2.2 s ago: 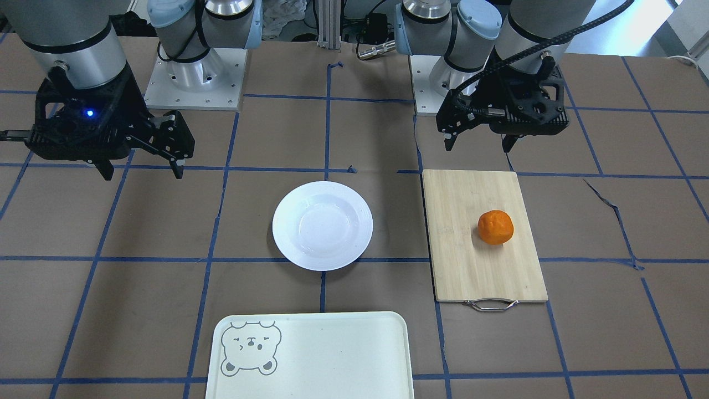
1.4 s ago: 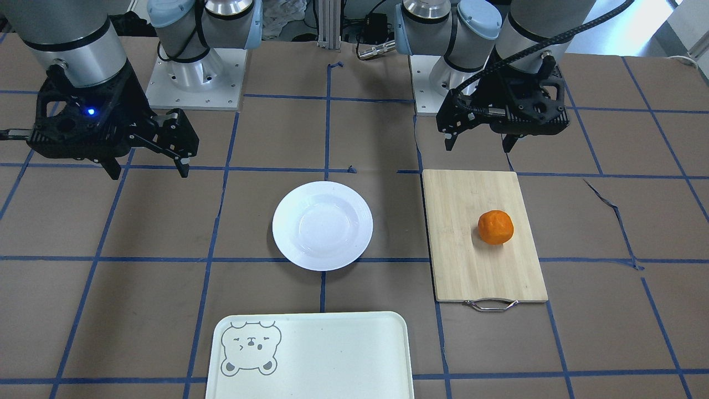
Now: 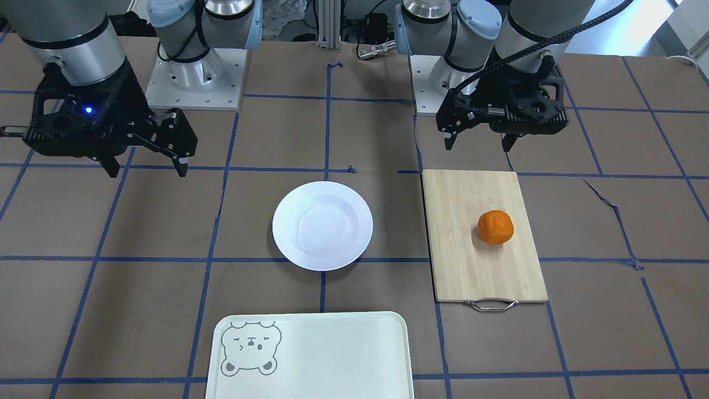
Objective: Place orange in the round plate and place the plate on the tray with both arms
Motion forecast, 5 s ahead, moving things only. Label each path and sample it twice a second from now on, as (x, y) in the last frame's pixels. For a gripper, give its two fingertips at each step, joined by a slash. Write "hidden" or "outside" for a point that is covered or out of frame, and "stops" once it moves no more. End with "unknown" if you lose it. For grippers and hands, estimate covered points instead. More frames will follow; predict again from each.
orange: (495, 227) (495, 227) (495, 227) (495, 227) (495, 227) (489, 227) (444, 224) (402, 223) (360, 222) (332, 222) (332, 222)
robot's left gripper: (502, 147)/(450, 146) (506, 149)/(454, 148) (531, 206)/(485, 210) (528, 243)/(486, 245) (509, 227)/(473, 230) (505, 223)/(477, 226) (458, 220)/(429, 224) (352, 211)/(322, 214) (345, 215)/(307, 217) (393, 215)/(348, 221) (453, 173)/(398, 174)
robot's right gripper: (182, 174)/(119, 175) (182, 174)/(119, 175) (182, 174)/(119, 175) (184, 175)/(123, 175) (186, 175)/(126, 176) (186, 175)/(126, 176) (186, 175)/(126, 176) (187, 176)/(127, 177) (187, 178)/(127, 178) (200, 189)/(146, 191) (250, 204)/(208, 207)

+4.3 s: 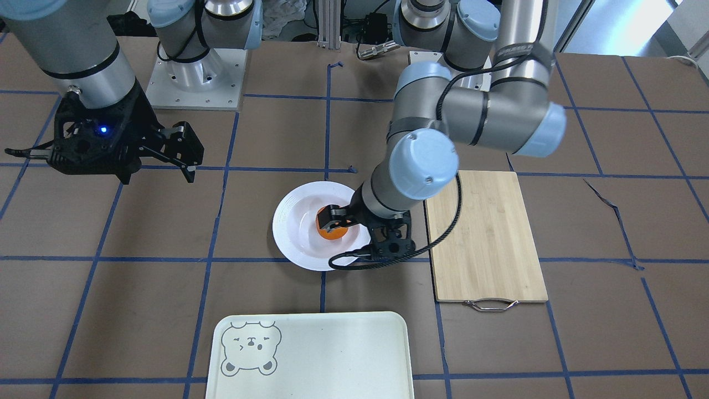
orange: (332, 222) (332, 222) (332, 222) (332, 222) (332, 222) (332, 222) (335, 223) (340, 225) (345, 229) (334, 263) (325, 314)
round white plate: (322, 225) (322, 225) (322, 225) (322, 225) (322, 225) (322, 225) (324, 226) (328, 228) (325, 232) (312, 271) (303, 323)
robot's left gripper: (371, 221)/(329, 225) (431, 185)/(378, 188) (472, 156)/(417, 156) (477, 159)/(423, 158) (479, 156)/(424, 156) stops
robot's right gripper: (191, 181)/(132, 182) (232, 202)/(186, 204) (279, 207)/(242, 210) (302, 219)/(270, 220) (313, 219)/(283, 218) (314, 219)/(284, 217) (312, 220)/(292, 218) (303, 222)/(300, 222) (298, 224)/(295, 224) (283, 247)/(281, 246) (273, 331)/(270, 331)

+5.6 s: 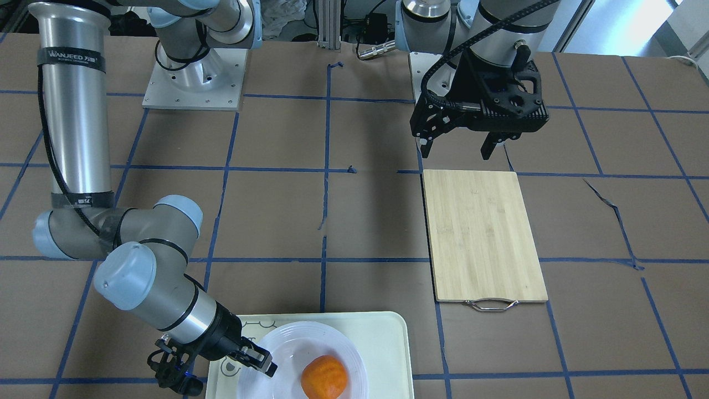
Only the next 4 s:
robot's right gripper: (273, 372)/(271, 371) (273, 379)/(253, 368) (247, 369)/(207, 358) (197, 291)/(142, 286) (182, 221)/(121, 220) (172, 202)/(108, 202) (165, 199)/(99, 198) (169, 198)/(104, 197) (171, 199)/(107, 198)

